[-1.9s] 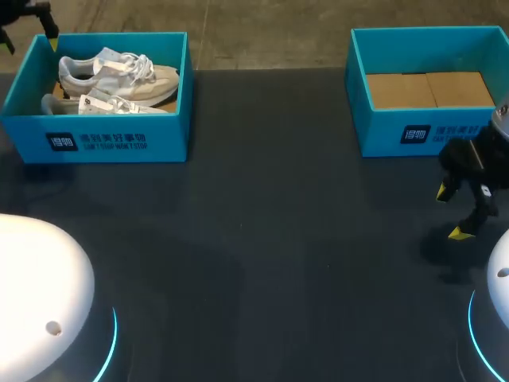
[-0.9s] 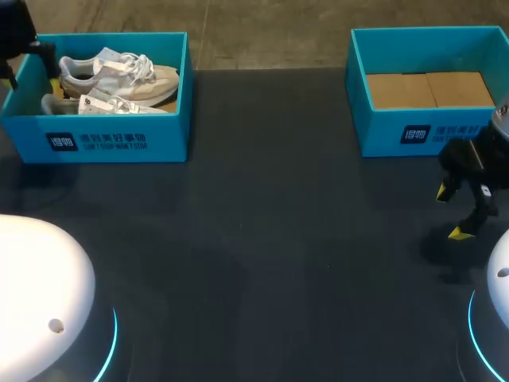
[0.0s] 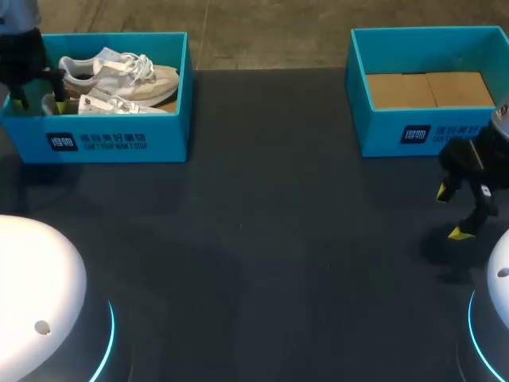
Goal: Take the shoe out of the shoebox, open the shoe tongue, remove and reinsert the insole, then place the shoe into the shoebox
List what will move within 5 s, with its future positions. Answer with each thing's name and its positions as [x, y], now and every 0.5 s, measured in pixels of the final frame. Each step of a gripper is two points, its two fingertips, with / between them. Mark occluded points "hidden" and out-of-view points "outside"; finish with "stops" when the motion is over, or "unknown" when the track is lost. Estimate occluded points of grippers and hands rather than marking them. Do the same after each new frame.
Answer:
white sneaker with black logo: [104, 116] [104, 116] [104, 116] [104, 116] [105, 115] [101, 107] [96, 97] [88, 80] [78, 60] [80, 56] [101, 75]
robot's left gripper: [59, 111]/[28, 109] [63, 119]/[33, 117] [65, 126]/[39, 125] [59, 129]/[43, 128] [53, 127]/[45, 127] [48, 121]/[40, 121] [41, 108]/[33, 109] [32, 89]/[23, 89] [13, 63]/[4, 63] [7, 60]/outside [28, 83]/[18, 83]

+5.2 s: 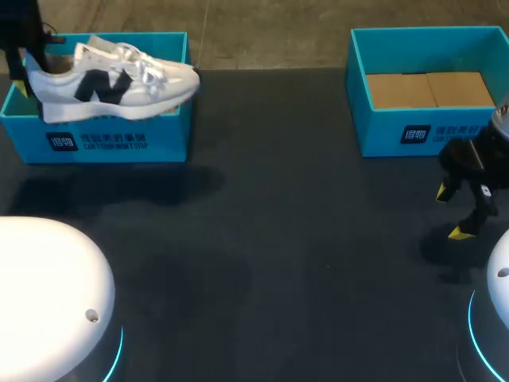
white sneaker with black logo: [110, 82] [153, 122] [191, 159] [205, 177] [224, 208] [248, 240] [265, 254] [273, 261] [277, 267] stops
robot's left gripper: [42, 97]/[32, 97] [81, 133]/[70, 133] [118, 169]/[107, 169] [128, 182]/[117, 182] [146, 218]/[136, 217] [169, 241]/[159, 241] [193, 255]/[183, 255] [200, 259]/[191, 259] [204, 264]/[195, 264] [212, 264]/[191, 264] [229, 255]/[184, 256]

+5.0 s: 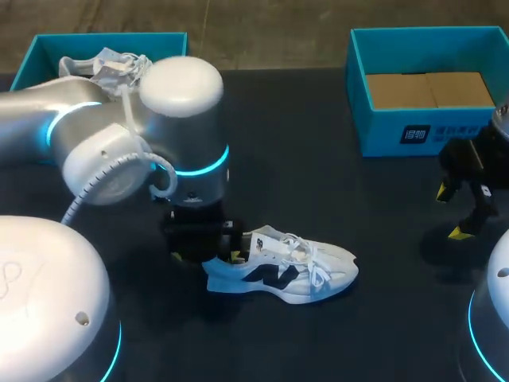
robot's left gripper: [229, 255]/[184, 256] [212, 237]/[165, 248] [188, 230]/[140, 247] [185, 224]/[139, 248] [151, 223]/[114, 259] [143, 222]/[123, 264] [144, 236]/[135, 276] [149, 240]/[138, 278] [157, 239]/[146, 274] [163, 238]/[155, 272] [179, 238]/[170, 272]

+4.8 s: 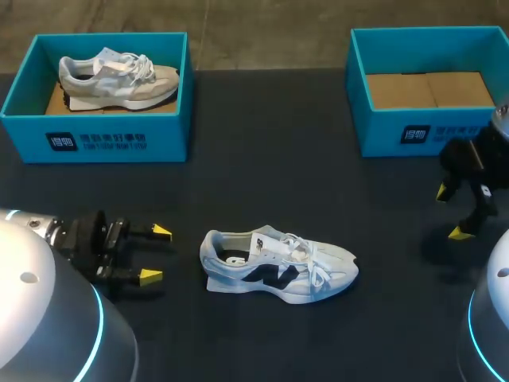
robot's left gripper: [170, 239]/[162, 273] [189, 241]/[181, 275] [203, 241]/[197, 276] [214, 239]/[211, 273] [218, 244]/[215, 278] [222, 243]/[219, 277] [229, 244]/[227, 278] [234, 243]/[231, 277] [237, 246]/[233, 278] stops

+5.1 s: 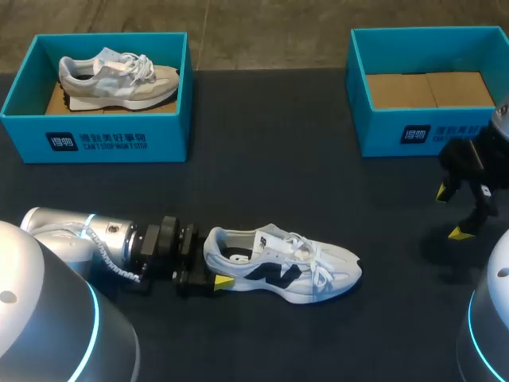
robot's right gripper: [453, 237]/[442, 203] [453, 237]/[442, 203] [446, 234]/[436, 200] [390, 231]/[384, 197] [362, 236]/[355, 202] [359, 238]/[360, 205] [339, 243]/[362, 214] [299, 229]/[341, 214] [273, 227]/[321, 223] [248, 238]/[295, 233] [251, 240]/[296, 233]

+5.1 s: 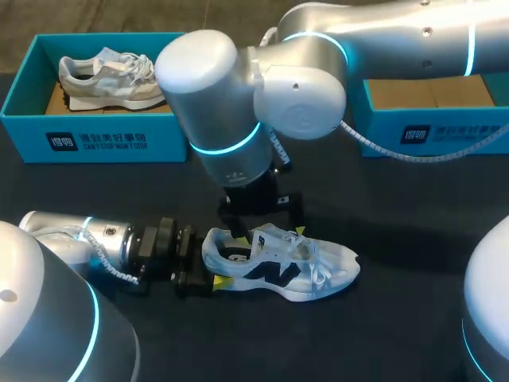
robot's right gripper: [252, 242]/[296, 234] [248, 248]/[292, 238] [255, 247]/[300, 240] [254, 246]/[299, 239] [249, 249]/[293, 242] [259, 251]/[294, 246] [265, 252]/[297, 247] [274, 248]/[294, 247] [283, 251]/[293, 251] [293, 249]/[294, 250] [310, 252]/[312, 252]

